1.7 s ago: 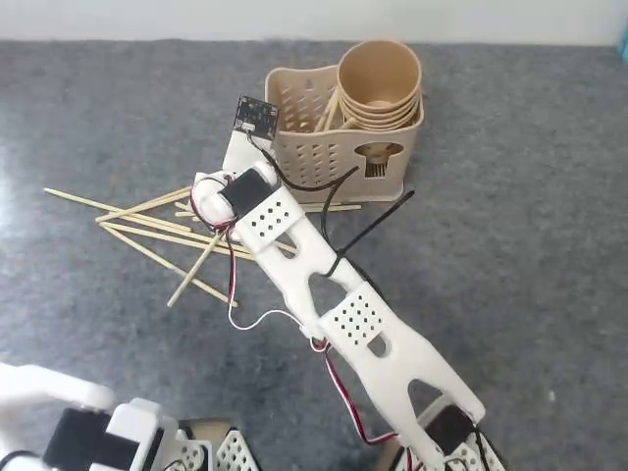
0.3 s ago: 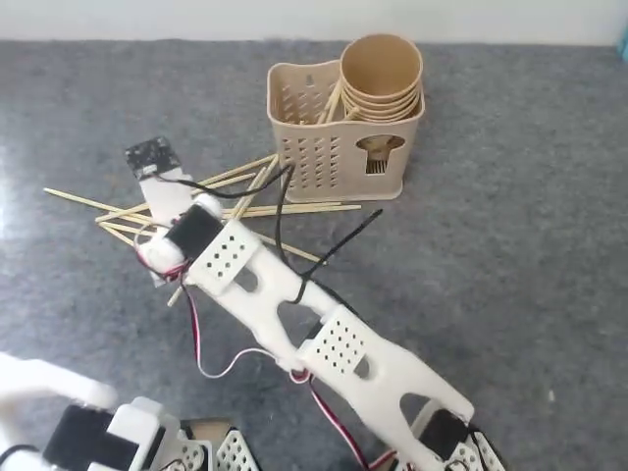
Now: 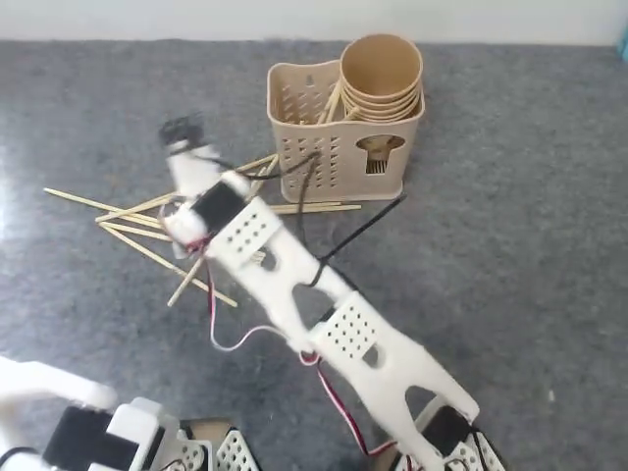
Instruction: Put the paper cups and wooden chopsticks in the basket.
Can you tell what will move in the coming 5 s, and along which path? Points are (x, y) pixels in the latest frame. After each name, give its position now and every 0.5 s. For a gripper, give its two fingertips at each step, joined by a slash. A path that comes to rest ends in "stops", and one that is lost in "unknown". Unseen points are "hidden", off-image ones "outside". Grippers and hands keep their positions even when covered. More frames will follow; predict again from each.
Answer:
wooden chopstick: (217, 236) (216, 236) (215, 236) (214, 251) (212, 278) (218, 301) (265, 306) (269, 308) (269, 308) (268, 306) (264, 311)
wooden chopstick: (237, 218) (237, 215) (236, 213) (227, 213) (212, 215) (206, 219) (253, 226) (252, 228) (248, 231) stops
right gripper: (204, 232)/(230, 241) (209, 228)/(230, 236) (214, 225)/(231, 230) (213, 230)/(227, 233) (207, 243)/(217, 244) (210, 258)/(217, 258) (255, 272)/(263, 272) (251, 264)/(270, 262) (244, 237)/(267, 234) (243, 234)/(265, 231) (244, 234)/(257, 232)

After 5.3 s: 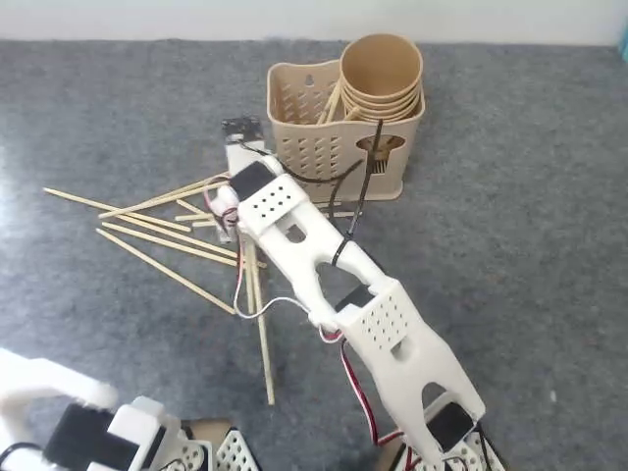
wooden chopstick: (260, 315) (264, 246) (298, 120) (317, 41) (327, 57) (331, 73) (331, 88) (331, 103) stops
wooden chopstick: (245, 235) (230, 142) (278, 51) (316, 22) (316, 52) (317, 73) (320, 89) (322, 105) stops
left gripper: outside outside (63, 228)/(79, 221) (116, 216)/(136, 205) (117, 217)/(138, 206) (118, 217)/(140, 205) (119, 217)/(141, 204) (120, 216)/(142, 203) (128, 212)/(154, 195) (135, 204)/(157, 188) (143, 204)/(164, 190)
right gripper: (244, 234)/(251, 233) (226, 137)/(234, 135) (267, 31)/(276, 29) (312, 0)/(321, 0) (319, 0)/(330, 0) (343, 31)/(357, 30) (377, 82)/(395, 80) (412, 132)/(434, 131) (402, 232)/(422, 226) (378, 279)/(394, 270) (379, 286)/(394, 277)

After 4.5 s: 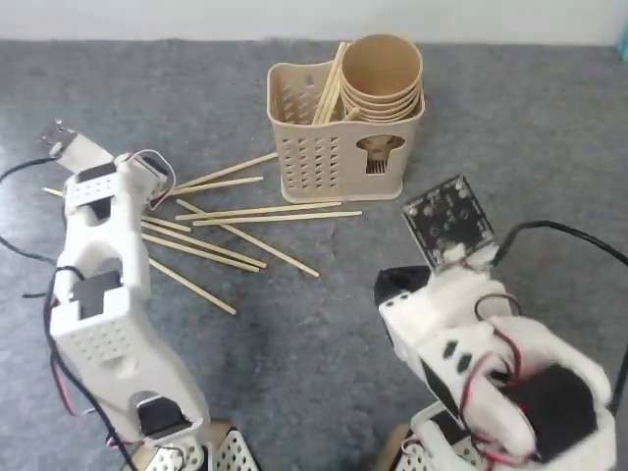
wooden chopstick: (204, 180) (204, 178) (204, 177) (204, 176) (204, 178) (203, 173) (196, 182) (192, 182) (179, 140) (161, 107) (180, 108)
wooden chopstick: (184, 190) (180, 197) (177, 203) (175, 210) (177, 213) (177, 213) (176, 211) stops
wooden chopstick: (258, 211) (258, 212) (258, 212) (258, 214) (259, 215) (259, 215) (261, 228) (261, 252) (259, 269) stops
wooden chopstick: (278, 218) (278, 218) (278, 219) (278, 219) (278, 220) (278, 220) (277, 234) (280, 269) (286, 299) stops
left gripper: (135, 204)/(157, 188) (143, 204)/(164, 190) (151, 204)/(171, 191) (155, 204)/(175, 193) (148, 198)/(170, 185) (146, 190)/(170, 175) (156, 182)/(171, 173) (165, 163)/(171, 158) (143, 101)/(149, 96) (121, 39)/(127, 34) (147, 33)/(154, 29)
right gripper: (378, 279)/(394, 270) (379, 286)/(394, 277) (380, 293)/(394, 284) (380, 302)/(394, 293) (382, 327)/(397, 316) (385, 339)/(399, 327) (385, 339)/(399, 327) (384, 338)/(399, 326) (372, 330)/(388, 318) (355, 319)/(373, 307) (349, 317)/(367, 305)

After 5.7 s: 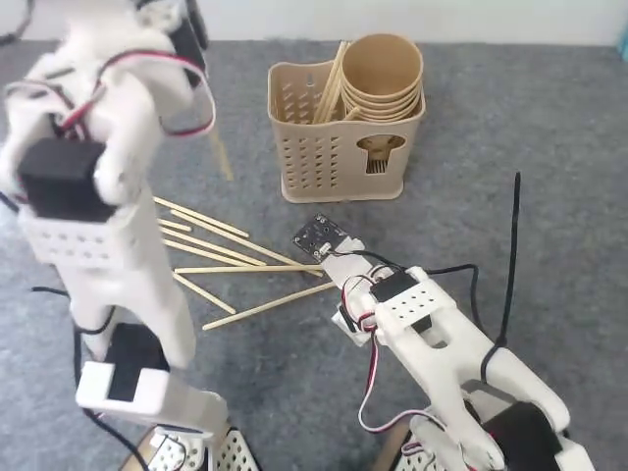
wooden chopstick: (207, 110) (272, 67) (293, 82) (320, 98) stops
wooden chopstick: (286, 299) (286, 299) (286, 299) (286, 299) (286, 299) (286, 299) (286, 299) (276, 293) (254, 167) (290, 68) (322, 15)
wooden chopstick: (166, 271) (166, 271) (166, 271) (166, 271) (166, 271) (166, 271) (166, 271) (156, 263) stops
left gripper: (185, 25)/(191, 22) (254, 3)/(261, 2) (276, 7)/(289, 7) (267, 4)/(300, 2) outside outside (0, 277)/(6, 273) (14, 288)/(22, 283) (57, 295)/(66, 289) (73, 293)/(83, 287) (78, 290)/(88, 284)
right gripper: (341, 314)/(359, 301) (341, 314)/(359, 301) (341, 314)/(359, 301) (337, 315)/(355, 302) (315, 315)/(332, 299) (293, 314)/(309, 296) (279, 311)/(291, 293) (276, 300)/(282, 292) (274, 194)/(281, 189) (295, 72)/(303, 70) (310, 0)/(319, 0)

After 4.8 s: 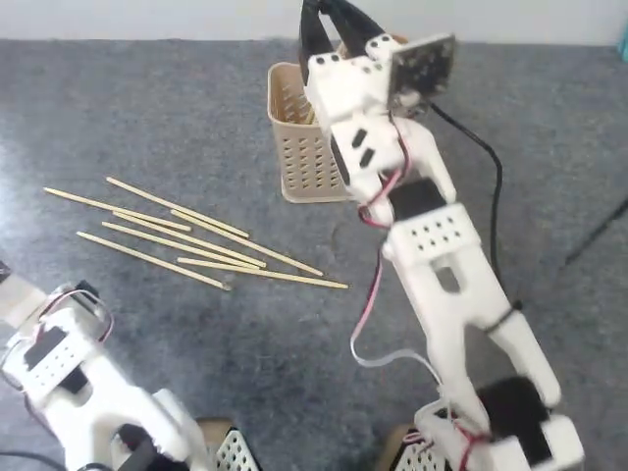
wooden chopstick: (262, 273) (262, 273) (262, 273) (260, 279) (256, 289) (253, 296) stops
wooden chopstick: (320, 18) (322, 65) (322, 98) stops
wooden chopstick: (189, 239) (189, 239) (189, 239) (181, 248) (168, 263) (161, 275) (180, 263) (201, 194) (215, 68) (255, 28) (293, 93)
wooden chopstick: (181, 246) (181, 246) (181, 246) (173, 248) (161, 250) (156, 255) (175, 270) stops
wooden chopstick: (153, 261) (153, 261) (153, 261) (149, 262) (141, 262) (138, 261) (146, 254) stops
left gripper: (78, 290)/(88, 284) (86, 282)/(99, 277) (108, 254)/(132, 244) (119, 237)/(146, 224) (118, 234)/(140, 222) (119, 232)/(134, 222) (129, 221)/(135, 215) (146, 140)/(153, 135) (162, 25)/(171, 21) (232, 0)/(244, 0) (278, 0)/(307, 0)
right gripper: (310, 0)/(319, 0) (308, 6)/(329, 1) (330, 68)/(364, 59) (340, 151)/(373, 140) (329, 225)/(357, 212) (320, 285)/(343, 270) (319, 289)/(343, 273) stops

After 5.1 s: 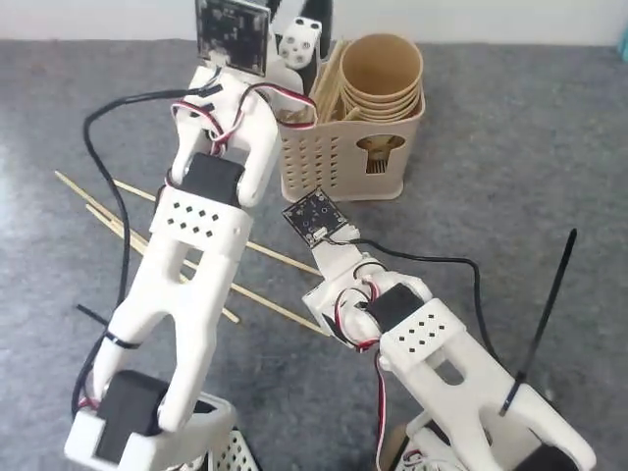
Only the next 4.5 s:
wooden chopstick: (253, 296) (253, 296) (253, 296) (241, 259) (230, 221) (258, 137) (326, 24) (315, 71) (305, 118) (303, 128)
wooden chopstick: (299, 108) (316, 135) stops
left gripper: (283, 0)/(319, 0) (116, 0)/(191, 0) (0, 172)/(0, 162) (29, 192)/(37, 181) (57, 212)/(75, 200) (78, 225)/(101, 212) (87, 228)/(111, 213) (91, 228)/(115, 211) (95, 228)/(119, 209) (101, 226)/(124, 208)
right gripper: (319, 292)/(342, 277) (310, 302)/(332, 285) (277, 322)/(292, 302) (267, 292)/(280, 277) (257, 261)/(267, 252) (274, 167)/(283, 162) (319, 13)/(332, 10) (315, 7)/(335, 5) (311, 2)/(338, 1) (345, 9)/(375, 5)

